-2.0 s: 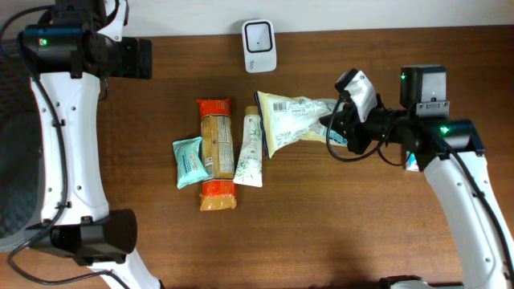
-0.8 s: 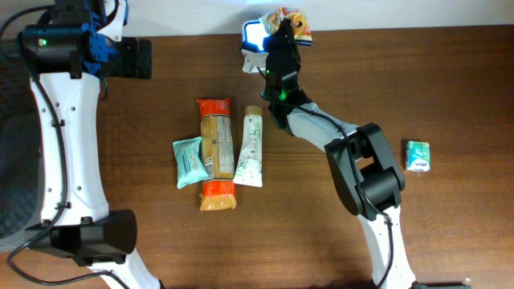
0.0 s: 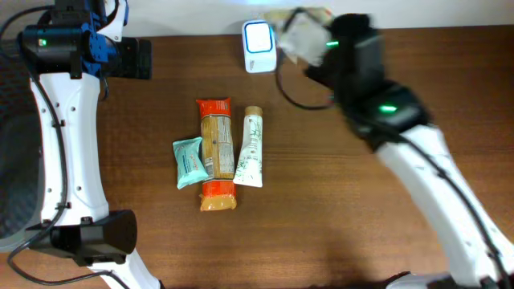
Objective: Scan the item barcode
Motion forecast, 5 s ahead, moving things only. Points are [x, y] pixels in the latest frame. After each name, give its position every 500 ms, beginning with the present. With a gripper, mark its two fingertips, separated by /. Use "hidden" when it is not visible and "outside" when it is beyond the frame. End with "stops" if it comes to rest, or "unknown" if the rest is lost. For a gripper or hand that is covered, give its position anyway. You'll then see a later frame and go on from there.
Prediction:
pale yellow snack bag: [304, 34] [360, 80] [416, 127] stops
white tube with gold cap: [250, 148] [250, 148] [250, 148] [261, 148] [289, 148] [298, 139] [293, 124] [287, 98] [280, 54] [275, 43] [276, 56]
robot's right gripper: [325, 32]/[325, 32] [424, 128]/[431, 131] [300, 95]/[322, 96] [253, 138]/[266, 135] [296, 139]/[302, 139] [312, 139]/[328, 141] [300, 155]/[301, 155] [286, 118]/[286, 117] [279, 45]/[280, 45] [286, 47]/[286, 47] [291, 65]/[291, 65]

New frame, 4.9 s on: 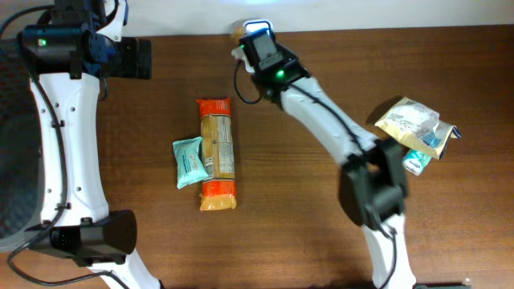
white tube with gold cap: [265, 47] [322, 94] [378, 141] [390, 150] stops
orange spaghetti pack: [217, 154] [217, 154] [217, 154] [216, 155] [264, 158] [283, 160] [270, 166] [302, 158] [312, 158] [301, 161] [285, 152]
robot's right gripper: [279, 60]/[279, 60] [377, 148]/[386, 149] [253, 122]/[269, 120] [224, 145]/[226, 145] [297, 148]/[297, 148] [259, 160]/[288, 143] [287, 162]/[299, 159] [283, 159]/[283, 159] [294, 166]/[306, 160] [281, 170]/[302, 157] [302, 156]/[303, 155]

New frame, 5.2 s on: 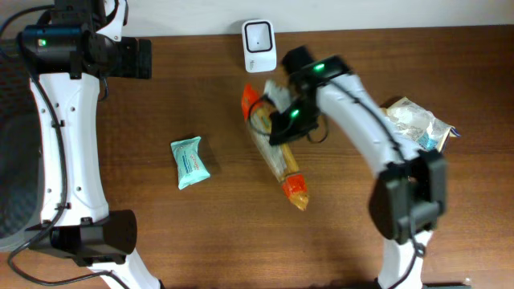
orange spaghetti pack: [275, 146] [294, 121] [296, 158] [302, 149] [299, 119] [272, 81] [246, 43] [284, 81] [338, 138] [363, 165] [363, 165]
robot's right gripper: [274, 142]/[274, 142] [275, 146]/[275, 146] [288, 145]/[308, 142] [292, 150]/[293, 150] [325, 96]/[325, 96] [295, 56]/[295, 55] [244, 35]/[244, 34] [249, 37]/[249, 37] [335, 127]/[335, 127] [313, 114]/[335, 111] [200, 156]/[214, 150]

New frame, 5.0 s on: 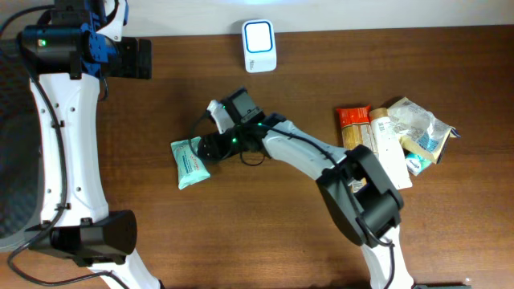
teal wipes packet: [189, 162] [238, 145] [275, 136] [293, 140] [305, 138] [308, 137] [301, 135] [296, 113] [297, 96] [281, 50] [270, 27]
robot's right gripper: [200, 156]/[214, 150] [208, 168]/[208, 168] [289, 152]/[291, 147] [296, 119]/[298, 119] [270, 144]/[270, 143] [323, 127]/[341, 125] [310, 131]/[318, 131] [308, 121]/[309, 121] [324, 87]/[325, 87] [284, 19]/[285, 19] [267, 26]/[267, 26]

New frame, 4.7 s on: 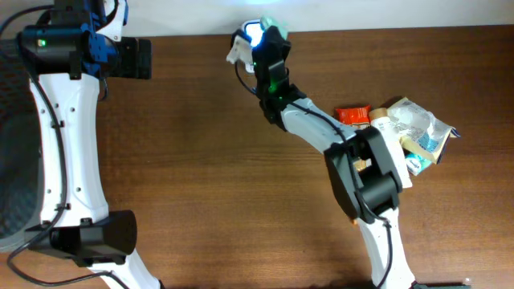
teal wipes packet: [273, 29] [268, 27] [338, 94] [408, 161] [416, 183] [423, 206] stops
robot's left gripper: [94, 57]/[145, 60] [94, 57]/[145, 60] [94, 57]/[145, 60] [94, 57]/[145, 60] [94, 57]/[145, 60] [94, 57]/[145, 60] [94, 57]/[145, 60] [94, 57]/[145, 60] [94, 56]/[145, 60] [63, 97]/[126, 96] [124, 177]/[170, 179]
robot's right gripper: [272, 29]/[272, 29] [267, 26]/[267, 26] [315, 51]/[315, 51] [406, 138]/[427, 148] [396, 137]/[451, 140] [402, 148]/[455, 151] [368, 170]/[409, 171] [366, 172]/[406, 173] stops

